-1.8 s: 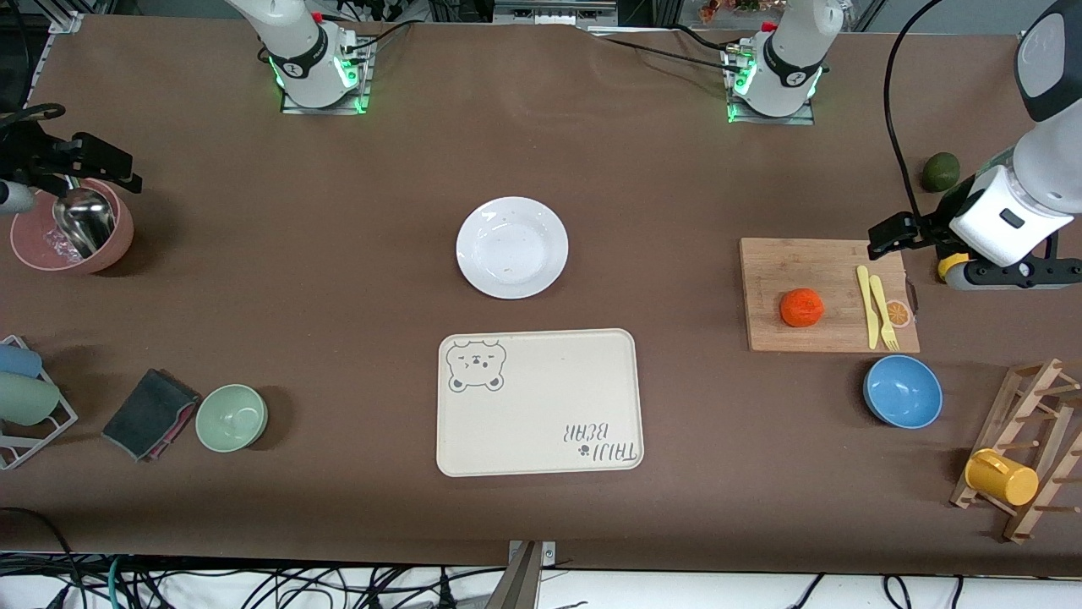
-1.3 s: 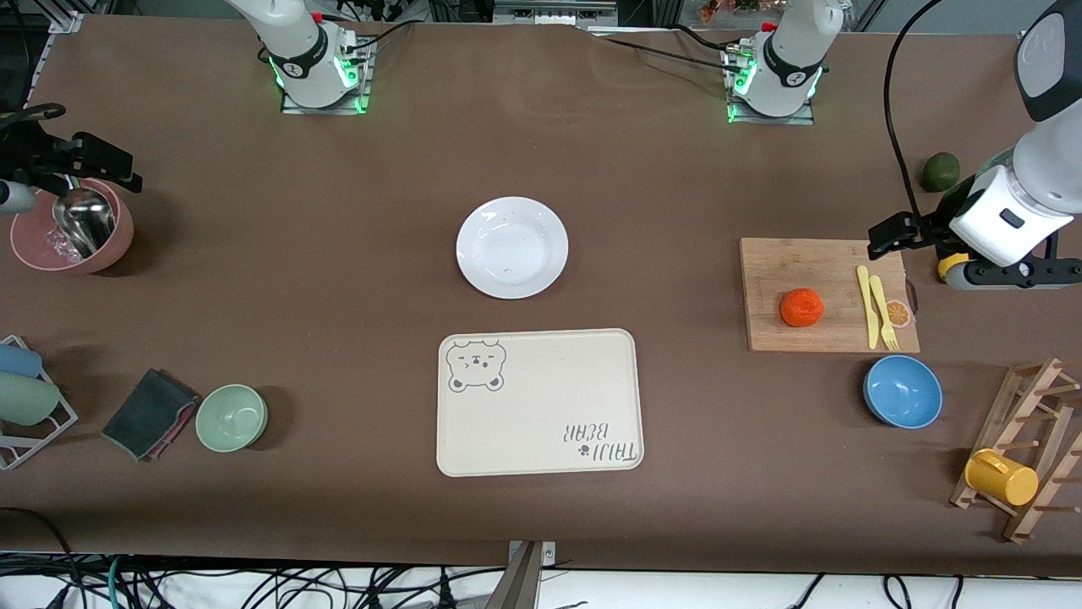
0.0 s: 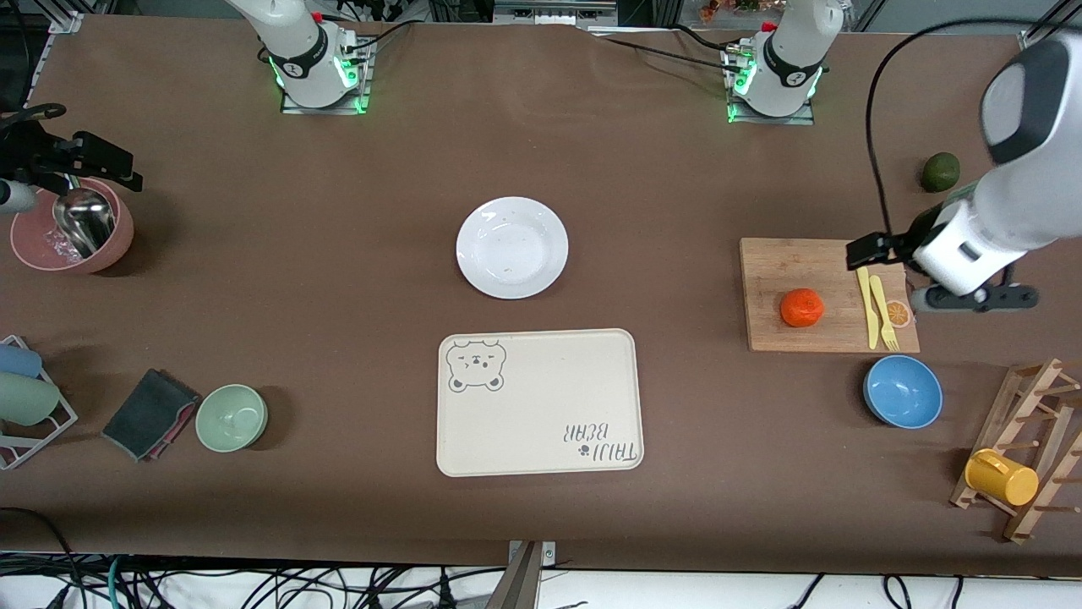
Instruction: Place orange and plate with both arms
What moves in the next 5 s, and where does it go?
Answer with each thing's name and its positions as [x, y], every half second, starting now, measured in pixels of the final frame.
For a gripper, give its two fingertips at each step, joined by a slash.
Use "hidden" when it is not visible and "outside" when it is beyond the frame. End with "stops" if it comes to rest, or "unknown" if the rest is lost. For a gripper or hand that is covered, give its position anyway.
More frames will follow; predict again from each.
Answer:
orange: [801, 308] [801, 308] [800, 308] [774, 304] [749, 300] [725, 296] hidden hidden [516, 235] stops
robot's left gripper: [848, 265]/[908, 264] [800, 314]/[849, 313] [790, 314]/[836, 313] [783, 318]/[826, 316] [782, 314]/[814, 312] [696, 308]/[730, 300] [548, 246]/[581, 239] [495, 241]/[526, 235] [502, 256]/[543, 247] [600, 297]/[647, 282] [759, 318]/[808, 305]

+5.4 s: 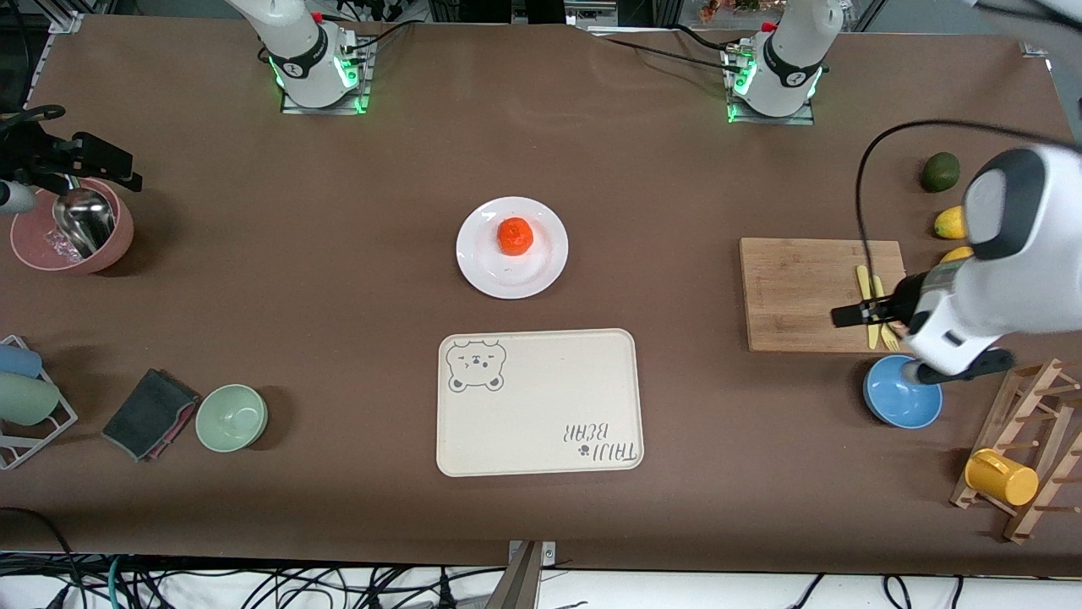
robot's left gripper: [836, 316]/[890, 306] [900, 240]/[963, 236] stops
robot's right gripper: [69, 189]/[136, 185] [71, 190]/[137, 186] [82, 198]/[147, 194] [121, 223]/[181, 217] [200, 258]/[246, 239] [307, 297]/[338, 284] [406, 286]/[433, 276] [442, 267]/[468, 258] [451, 265]/[479, 257] [463, 265]/[485, 259] [469, 266]/[487, 259]

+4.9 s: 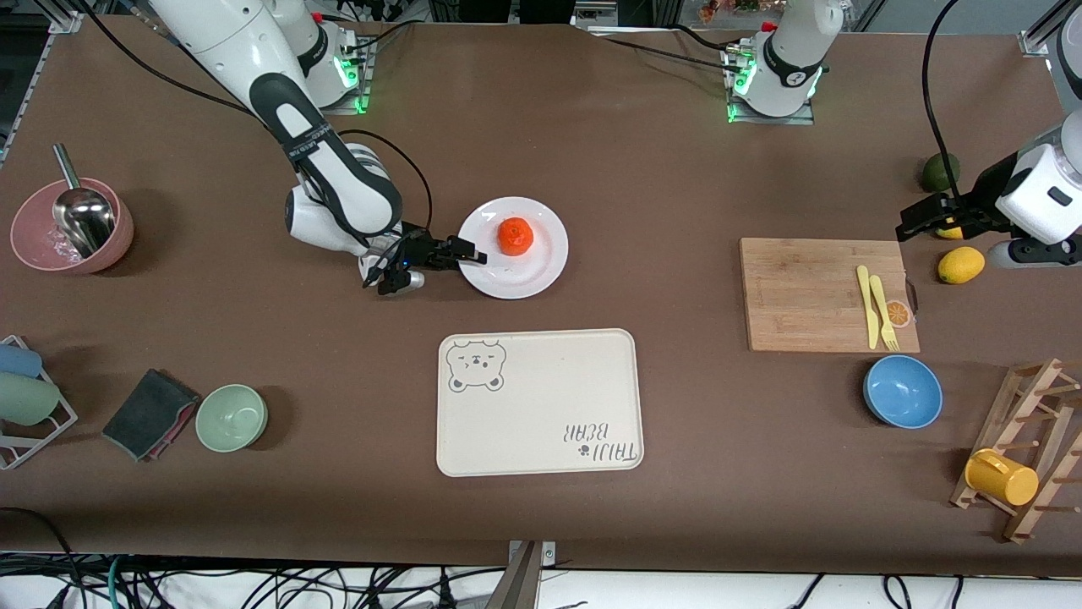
orange: [516, 235] [517, 236] [525, 276] [532, 316] [539, 356] [541, 390] [543, 414] stops
white plate: [512, 247] [516, 248] [519, 278] [521, 309] [524, 339] [527, 373] [529, 398] stops
robot's right gripper: [468, 266]/[487, 259] [477, 265]/[484, 262] [481, 264]/[483, 263] [480, 298]/[481, 297] [480, 353]/[481, 352] [478, 396]/[479, 396] [488, 404]/[490, 404] [470, 409]/[482, 406] [429, 404]/[454, 388] [322, 322]/[350, 296] [180, 254]/[227, 228]

